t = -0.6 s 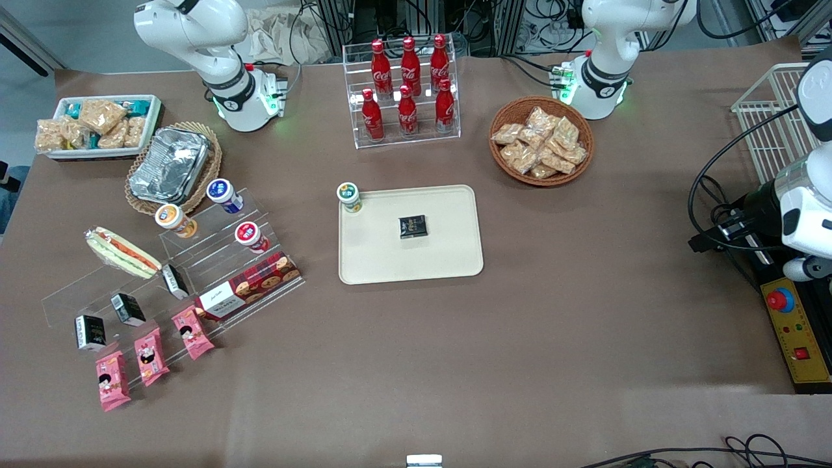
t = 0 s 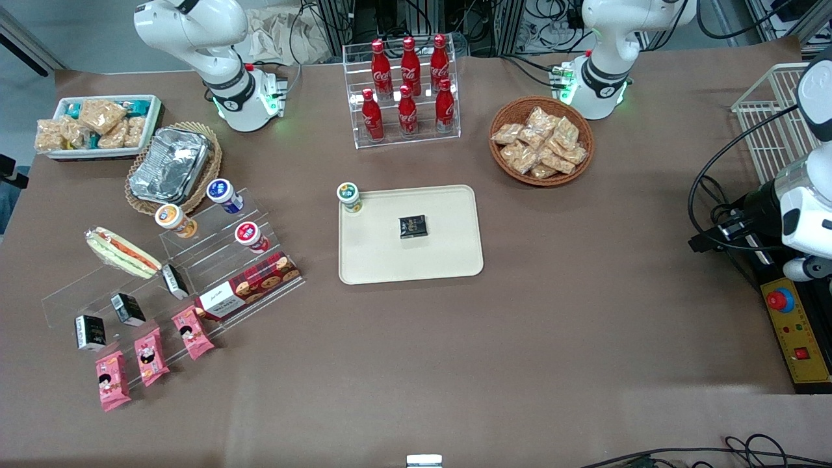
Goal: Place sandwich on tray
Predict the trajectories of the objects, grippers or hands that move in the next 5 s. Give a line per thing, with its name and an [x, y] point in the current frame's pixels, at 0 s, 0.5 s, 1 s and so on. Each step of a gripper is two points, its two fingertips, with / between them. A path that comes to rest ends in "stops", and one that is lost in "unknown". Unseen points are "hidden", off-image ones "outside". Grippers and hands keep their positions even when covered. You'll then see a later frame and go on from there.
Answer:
wrapped triangular sandwich: [122, 252] [122, 252] [122, 252] [122, 252] [122, 252] [120, 254] [100, 246] [156, 227] [270, 228] [372, 243] [395, 253]
gripper: outside/[27, 183] [9, 198]/[56, 175] [62, 225]/[104, 196] [87, 247]/[120, 217] [97, 257]/[125, 226] [104, 261]/[124, 239] [78, 253]/[92, 240] [114, 220]/[120, 211] [263, 222]/[267, 213] [360, 245]/[362, 237] [382, 255]/[383, 247]

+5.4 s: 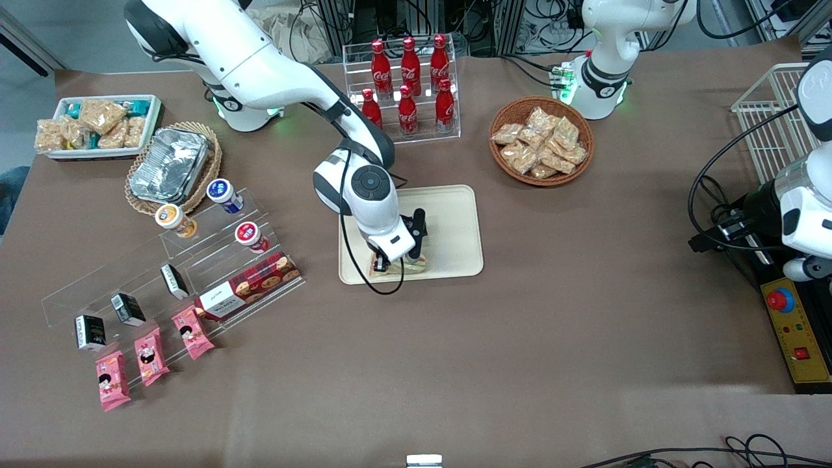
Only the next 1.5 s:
gripper: [387, 265]/[388, 256] [392, 272]/[397, 243] [357, 256]/[377, 226] [200, 275]/[246, 253]

